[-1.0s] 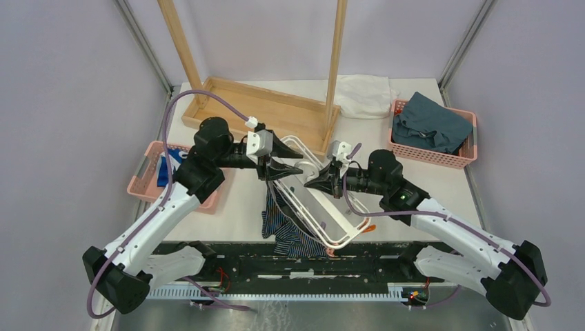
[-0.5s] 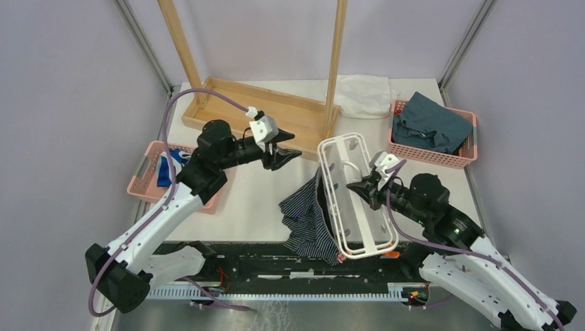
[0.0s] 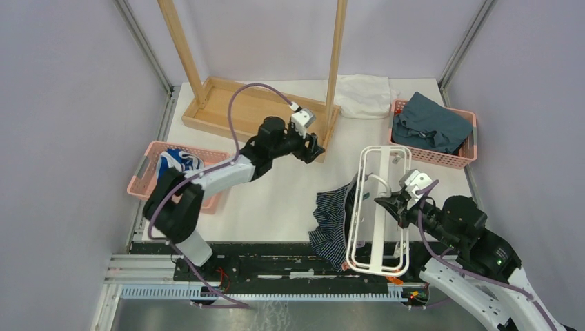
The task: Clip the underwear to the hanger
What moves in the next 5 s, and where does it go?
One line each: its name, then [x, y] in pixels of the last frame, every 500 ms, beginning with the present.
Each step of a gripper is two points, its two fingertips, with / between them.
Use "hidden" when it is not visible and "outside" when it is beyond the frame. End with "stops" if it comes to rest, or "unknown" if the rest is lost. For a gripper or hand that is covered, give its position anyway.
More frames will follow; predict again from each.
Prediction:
white clip hanger: [379, 210] [385, 213] [388, 213] [389, 213] [389, 214] [391, 214] [393, 209] [375, 186] [346, 138] [316, 81] [309, 37]
dark striped underwear: [336, 224] [341, 226] [343, 226] [345, 225] [345, 225] [346, 225] [351, 220] [343, 207] [320, 168] [293, 118] [299, 74]
wooden rack with tray base: [260, 96] [260, 96] [260, 96] [260, 96] [261, 96] [272, 99] [291, 107] [291, 108] [292, 110] stops
robot's left gripper: [313, 138]/[324, 149] [325, 138]/[338, 147] [343, 157]/[357, 165] [325, 137]/[341, 143] [322, 147]/[337, 153] [345, 149]/[360, 157] [353, 155]/[367, 164] [280, 143]/[297, 146] [270, 147]/[288, 150] [269, 155]/[287, 156] [261, 162]/[280, 162]
robot's right gripper: [377, 194]/[377, 194] [383, 197]/[383, 197] [386, 197]/[386, 197] [388, 197]/[388, 197] [388, 197]/[388, 197] [390, 197]/[390, 197] [392, 194]/[392, 194] [376, 174]/[376, 174] [346, 126]/[346, 126] [319, 65]/[319, 65] [312, 21]/[312, 21]

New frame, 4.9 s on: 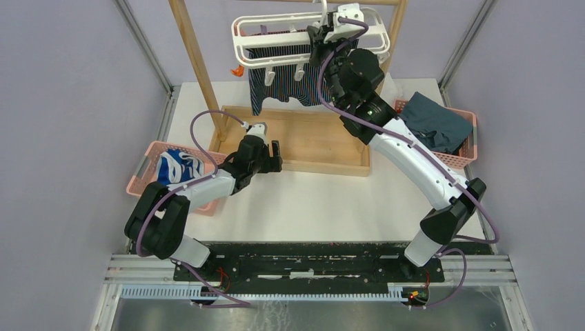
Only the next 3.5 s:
white clip hanger: [310, 38] [301, 29] [300, 23] [297, 27] [299, 33] stops
dark striped underwear: [300, 75] [294, 66] [295, 55] [296, 55] [295, 72] stops
robot's left gripper: [261, 160]/[281, 160] [261, 164]/[280, 163] [262, 164]/[281, 164] [262, 163]/[282, 163] [266, 155]/[286, 154] [256, 148]/[279, 147] [222, 153]/[247, 154] [215, 162]/[240, 164]
robot's right gripper: [314, 24]/[314, 24] [304, 15]/[304, 15] [302, 6]/[302, 6] [296, 13]/[300, 12] [296, 8]/[322, 4] [336, 61]/[373, 48] [387, 148]/[419, 138] [395, 187]/[425, 175]

